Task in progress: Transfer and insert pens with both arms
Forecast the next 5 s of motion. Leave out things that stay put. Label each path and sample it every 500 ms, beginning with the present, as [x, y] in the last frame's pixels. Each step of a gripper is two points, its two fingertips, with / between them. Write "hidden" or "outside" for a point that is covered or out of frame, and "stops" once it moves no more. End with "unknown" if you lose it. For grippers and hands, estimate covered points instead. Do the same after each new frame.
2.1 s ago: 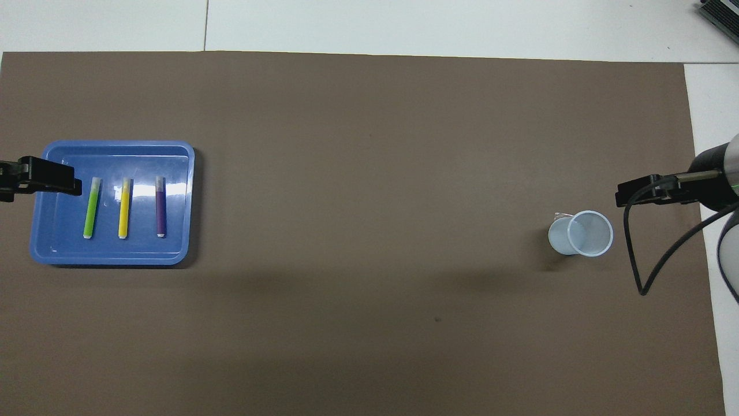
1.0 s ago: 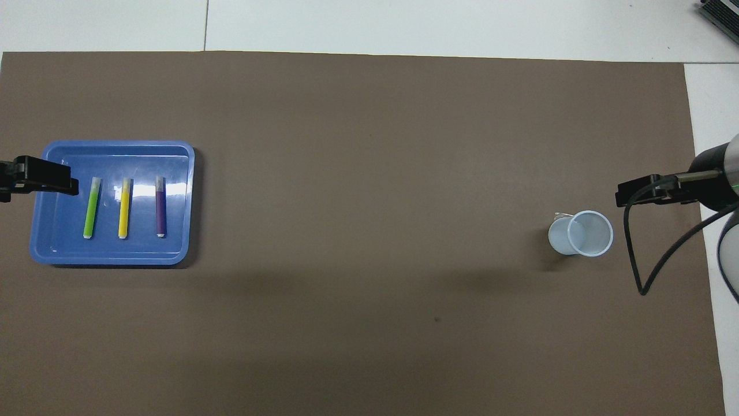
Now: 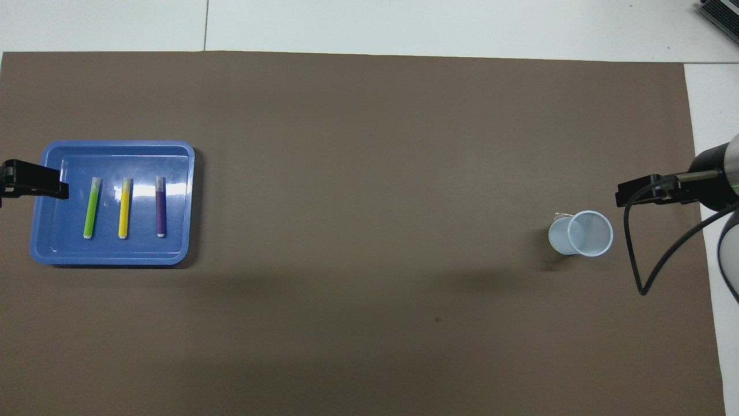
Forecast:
purple pen: [161, 207] [161, 207] [161, 207] [161, 207] [161, 207] [161, 207] [161, 207] [164, 206] [160, 206] [156, 196] [197, 184]
robot's left gripper: [60, 191]/outside [96, 209]/[39, 218] [133, 220]/[85, 227] [157, 209]/[113, 215] [175, 204]/[135, 209] [179, 204]/[146, 207] [175, 201]/[148, 204] [165, 199]/[158, 200] [159, 200]/[152, 201] [158, 184]/[152, 188] [209, 174]/[206, 182]
robot's right gripper: [680, 197]/[620, 200] [680, 197]/[620, 200] [680, 197]/[620, 200] [662, 196]/[602, 202] [638, 207]/[583, 211] [621, 220]/[568, 223] [594, 226]/[544, 225] [581, 227]/[531, 228] [567, 226]/[516, 232] [537, 215]/[490, 218] [475, 221]/[433, 201]

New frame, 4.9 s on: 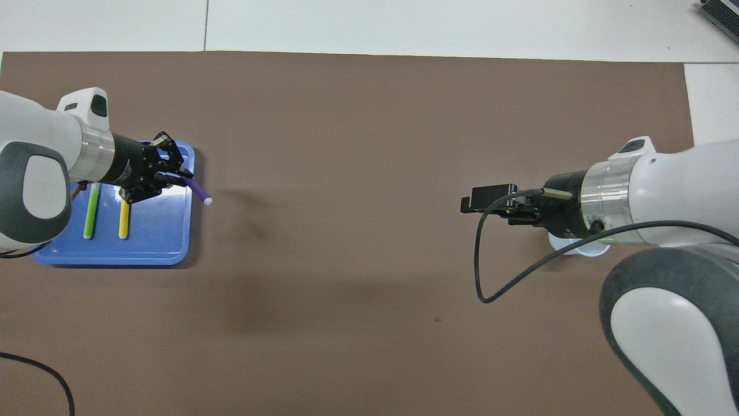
purple pen: [188, 184] [230, 184] [259, 192] [263, 200] [268, 206] [270, 208] [270, 208] [270, 208] [276, 206] [310, 208] [386, 218]
robot's left gripper: [198, 174]/[194, 181] [232, 179]/[231, 187] [253, 186]/[253, 195] [256, 194]/[256, 203] [265, 200]/[265, 209] [265, 201]/[265, 211] [265, 202]/[264, 211] [265, 202]/[264, 211] [265, 193]/[263, 220] [261, 195]/[256, 224] [201, 216]/[185, 232]
robot's right gripper: [491, 219]/[449, 203] [408, 231]/[367, 203] [346, 215]/[311, 183] [318, 205]/[283, 175] [298, 215]/[266, 192] [292, 209]/[273, 195] [294, 204]/[279, 193] [290, 201]/[282, 196] [292, 200]/[285, 195] [323, 197]/[315, 194] [389, 203]/[381, 203]

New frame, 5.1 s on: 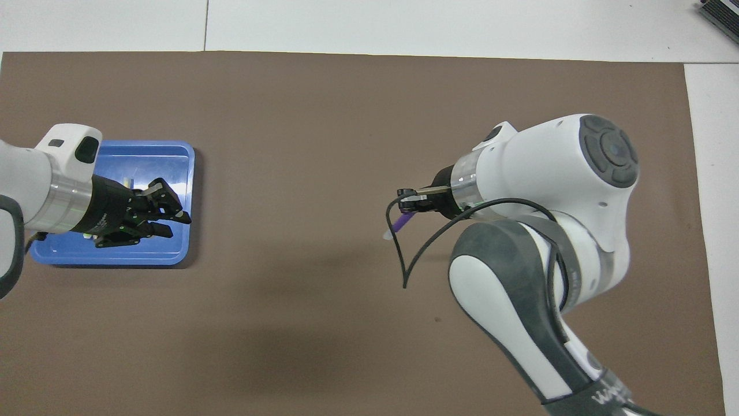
purple pen: [403, 221] [539, 227] [583, 221] [590, 221] [586, 225] [583, 228] [583, 228] [583, 228] [583, 228] hidden hidden
robot's left gripper: [186, 217]/[170, 230] [117, 219]/[95, 224] [106, 212]/[81, 213] [114, 201]/[91, 202] [124, 197]/[102, 197] [131, 194]/[110, 194] [131, 194]/[115, 194] [126, 194]/[119, 194] [125, 200]/[117, 200] [120, 202]/[112, 203] [131, 201]/[124, 205]
robot's right gripper: [412, 207]/[404, 207] [544, 211]/[536, 215] [585, 207]/[579, 213] [601, 207]/[595, 214] [589, 221]/[583, 227] [597, 216]/[575, 234] [575, 215]/[554, 231] [554, 218]/[531, 231] [544, 221]/[516, 231] [526, 226]/[497, 231] [516, 227]/[484, 230]

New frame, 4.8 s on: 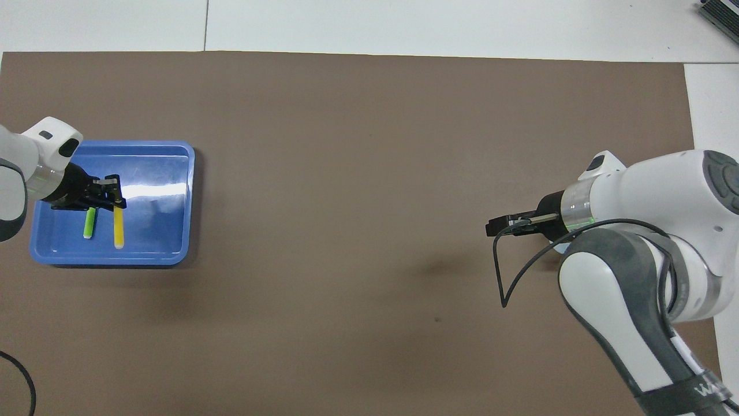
yellow pen: [118, 215] [155, 203] [181, 183] [232, 180] [252, 203] [261, 220] [256, 222] stops
robot's left gripper: [121, 203]/[113, 205] [151, 191]/[146, 198] [183, 175]/[180, 185] [232, 176]/[232, 185] [258, 201]/[257, 211] [256, 216]/[255, 226] stops
robot's right gripper: [517, 228]/[488, 231] [492, 224]/[461, 222] [414, 223]/[380, 208] [367, 202]/[328, 176] [315, 205]/[271, 183] [304, 204]/[268, 187] [293, 220]/[255, 205] [287, 218]/[262, 208] [286, 218]/[267, 211] [282, 222]/[263, 214] [276, 221]/[267, 217]

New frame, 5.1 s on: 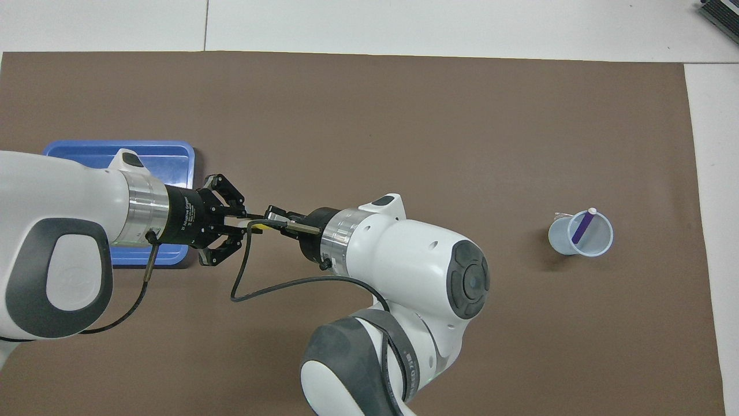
yellow pen: [256, 224] [256, 224] [273, 226] [321, 219] [448, 220] [563, 220] [585, 219] [586, 221] [585, 227] [579, 230] [586, 240]
robot's left gripper: [257, 218]/[257, 228] [257, 218]/[257, 228] [256, 208]/[254, 239] [252, 213]/[246, 241] [190, 245]/[169, 260] [108, 253]/[83, 255] [64, 245]/[38, 242] [70, 229]/[46, 225] [88, 219]/[66, 216] [95, 213]/[74, 209] [96, 203]/[74, 199]
robot's right gripper: [276, 221]/[267, 218] [276, 221]/[267, 218] [283, 224]/[274, 221] [348, 210]/[340, 208] [451, 213]/[442, 216] [584, 204]/[576, 210] [587, 198]/[580, 204] [598, 203]/[591, 210] [595, 215]/[589, 222] [608, 204]/[581, 232] [603, 198]/[571, 231]

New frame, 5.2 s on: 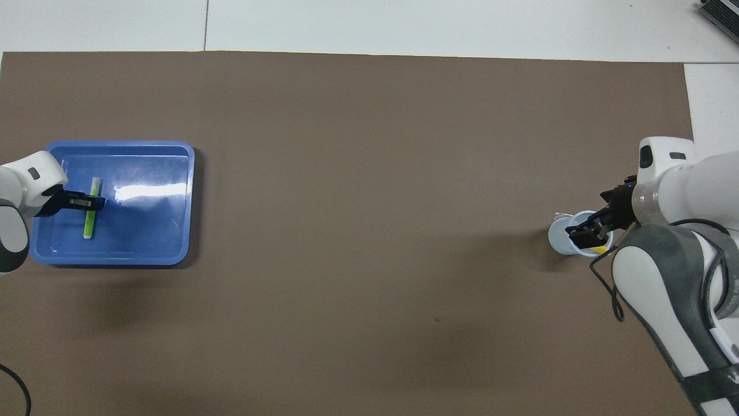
green pen: [91, 208] [91, 207] [88, 204] [98, 201] [130, 201] [168, 202] [207, 204] [235, 223] [262, 230] stops
robot's left gripper: [98, 201]/[77, 198] [95, 200]/[88, 199] [94, 200]/[86, 199] [101, 192]/[93, 194] [140, 191]/[133, 196] [184, 191]/[179, 199] [220, 207]/[218, 216] [245, 219]/[244, 228] [265, 229]/[264, 239] stops
robot's right gripper: [602, 199]/[570, 231] [603, 198]/[570, 230] [597, 197]/[564, 230] [592, 203]/[556, 231] [542, 209]/[505, 219] [471, 203]/[433, 193] [393, 207]/[352, 187] [339, 226]/[295, 205] [311, 225]/[267, 207] [309, 224]/[268, 207] [304, 234]/[267, 219]

